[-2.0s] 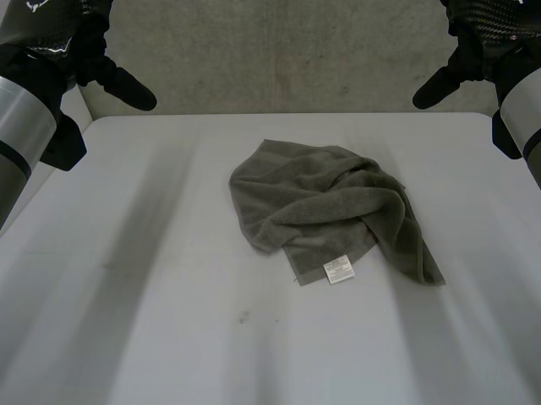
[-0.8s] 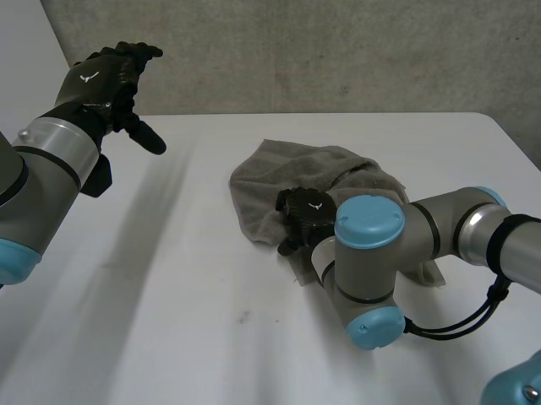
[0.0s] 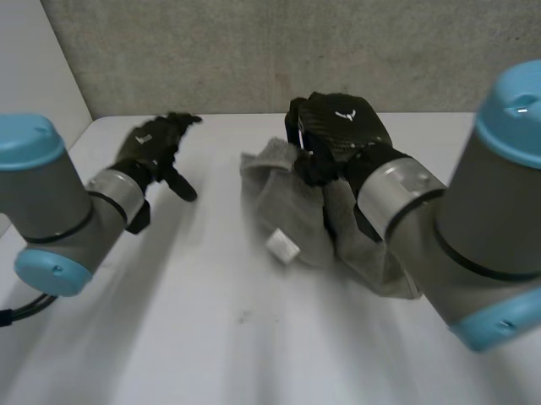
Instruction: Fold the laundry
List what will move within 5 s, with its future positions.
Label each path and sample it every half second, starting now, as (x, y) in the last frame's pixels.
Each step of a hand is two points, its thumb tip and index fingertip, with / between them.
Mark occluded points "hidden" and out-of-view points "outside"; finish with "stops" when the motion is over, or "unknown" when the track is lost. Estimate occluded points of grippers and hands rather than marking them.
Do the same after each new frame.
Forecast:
gray towel: (322, 217) (341, 235) (346, 201) (279, 248) (265, 257) (261, 248) (264, 238) (300, 241) (274, 214) (267, 86) (263, 202)
left robot hand: (194, 197)/(200, 120) (263, 254)/(283, 187) (216, 172)/(221, 153) (182, 221)/(196, 194) (173, 233)/(188, 206) (156, 209)/(177, 173) (143, 195)/(163, 158) (147, 226)/(161, 195) (162, 166)/(168, 143) (138, 90)/(145, 66) (169, 250)/(176, 229)
right robot hand: (299, 165)/(293, 145) (351, 186)/(345, 163) (424, 154)/(424, 137) (405, 230)/(393, 211) (387, 226)/(367, 172) (342, 239)/(319, 184) (344, 196)/(333, 176) (421, 184)/(407, 167) (390, 152)/(381, 133) (389, 93)/(375, 73) (382, 244)/(366, 220)

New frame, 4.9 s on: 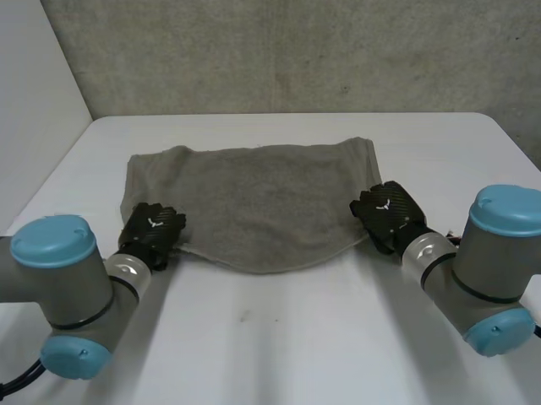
gray towel: (263, 203) (265, 197) (272, 226) (279, 255) (276, 227) (274, 230) (274, 230) (275, 229) (296, 231) (347, 239) (289, 241)
left robot hand: (175, 251)/(182, 231) (144, 243)/(151, 219) (134, 265)/(142, 244) (124, 287)/(132, 269) (147, 195)/(150, 181) (151, 190)/(158, 159) (129, 197)/(146, 131) (141, 236)/(156, 156) (141, 241)/(157, 161) (142, 242)/(157, 162) (147, 245)/(163, 164)
right robot hand: (377, 245)/(359, 220) (403, 239)/(394, 220) (428, 255)/(413, 237) (452, 272)/(432, 253) (400, 192)/(392, 175) (391, 181)/(370, 139) (417, 200)/(406, 141) (430, 246)/(421, 214) (465, 223)/(458, 206) (474, 200)/(464, 179) (242, 241)/(221, 207)

